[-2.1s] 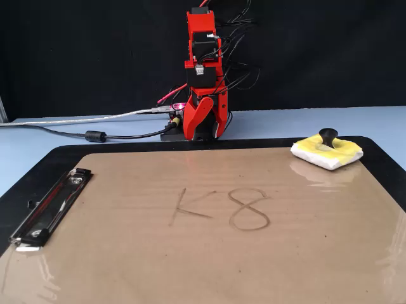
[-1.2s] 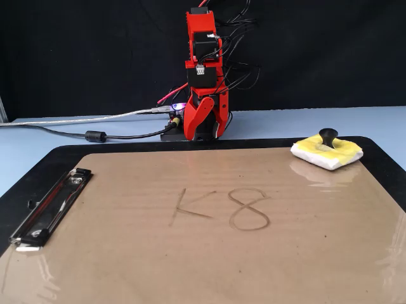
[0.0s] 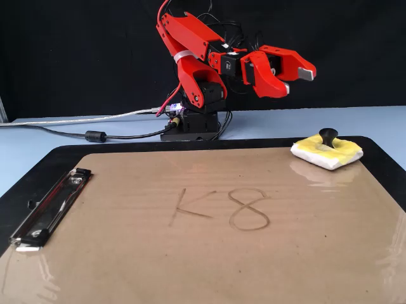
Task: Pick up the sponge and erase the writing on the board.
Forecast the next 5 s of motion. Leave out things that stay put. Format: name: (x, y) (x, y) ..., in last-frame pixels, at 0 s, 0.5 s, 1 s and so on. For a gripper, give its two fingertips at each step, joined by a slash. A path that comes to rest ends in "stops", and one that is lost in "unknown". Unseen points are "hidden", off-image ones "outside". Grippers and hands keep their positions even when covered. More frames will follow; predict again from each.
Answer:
yellow and white sponge with black knob: (327, 151) (327, 151) (327, 151) (327, 151) (328, 151) (330, 151) (306, 153) (249, 163) (199, 190) (194, 205) (201, 209)
red robot gripper: (287, 91)/(313, 76) (325, 127)/(343, 112) (328, 142)/(344, 128) (327, 150)/(343, 137) (333, 148)/(339, 137) (342, 148)/(348, 139) (321, 148)/(328, 141) (256, 157)/(269, 153) (189, 185)/(203, 188) (177, 201)/(191, 205) (185, 207)/(200, 210)

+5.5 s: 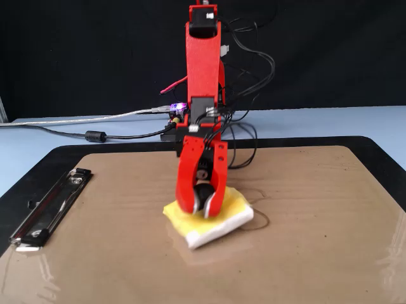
yellow and white sponge with black knob: (208, 214) (235, 177) (245, 176) (247, 183) (238, 185) (208, 168) (207, 171) (206, 175) (203, 178) (197, 181) (240, 166)
red robot gripper: (193, 212)/(208, 215) (234, 175)/(247, 175) (245, 175)/(258, 173) (243, 184)/(257, 181) (233, 186)/(247, 185) (202, 173)/(214, 173) (200, 176)/(213, 175) (198, 178)/(212, 178) (193, 180)/(207, 180) (187, 181)/(200, 182) (239, 167)/(250, 164)

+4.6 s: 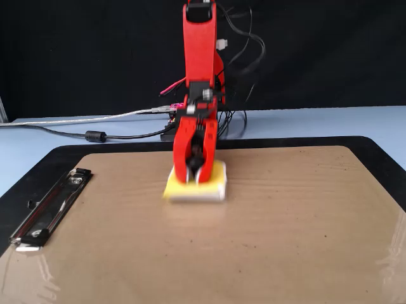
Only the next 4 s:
yellow and white sponge with black knob: (196, 181) (254, 166) (314, 162) (323, 151) (313, 147) stops
red robot gripper: (185, 182)/(199, 182) (256, 166)/(267, 162) (328, 159)/(337, 151) (341, 147)/(348, 139) (330, 142)/(339, 131) (322, 134)/(344, 113) (203, 133)/(238, 130) (179, 132)/(208, 132) (178, 140)/(207, 141)

